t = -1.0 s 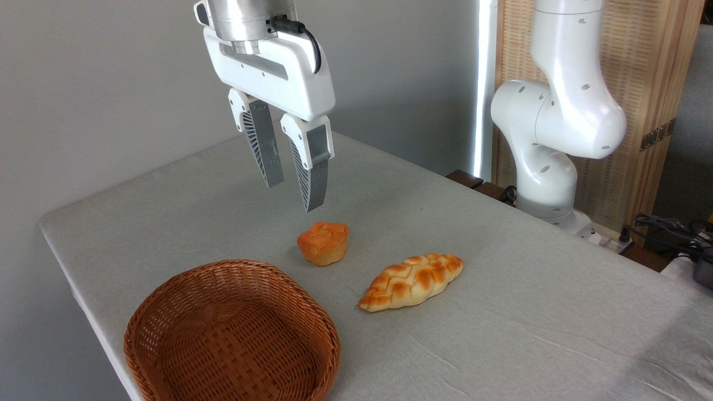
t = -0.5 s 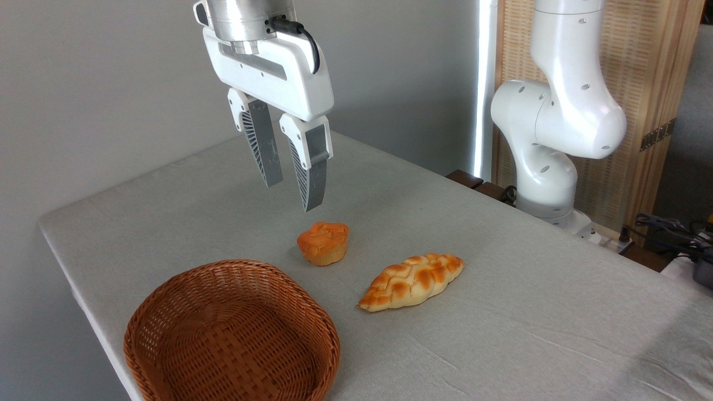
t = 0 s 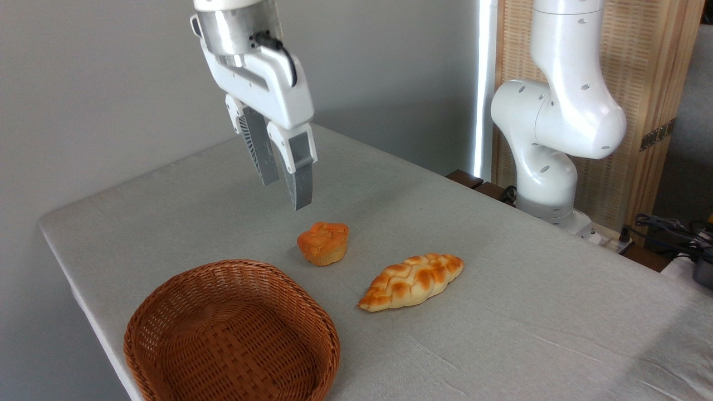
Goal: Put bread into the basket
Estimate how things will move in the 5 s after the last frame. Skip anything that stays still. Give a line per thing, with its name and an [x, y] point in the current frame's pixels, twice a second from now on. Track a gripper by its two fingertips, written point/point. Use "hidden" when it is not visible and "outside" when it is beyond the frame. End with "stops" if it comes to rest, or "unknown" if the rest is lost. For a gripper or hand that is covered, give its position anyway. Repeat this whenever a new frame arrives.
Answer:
small orange muffin-shaped bread: [323, 243] [323, 243] [323, 243] [294, 238] [266, 232] [237, 227] [191, 305] [184, 306] [200, 343] stops
white robot gripper with gray fingers: [270, 183]/[303, 207] [305, 215]/[319, 236] [317, 235]/[330, 255] [290, 231]/[302, 247] [263, 226]/[273, 238] [235, 222]/[245, 229] [191, 303]/[193, 311] [183, 295]/[186, 314] [182, 276]/[194, 309] [206, 244]/[228, 275] [255, 186]/[296, 206]

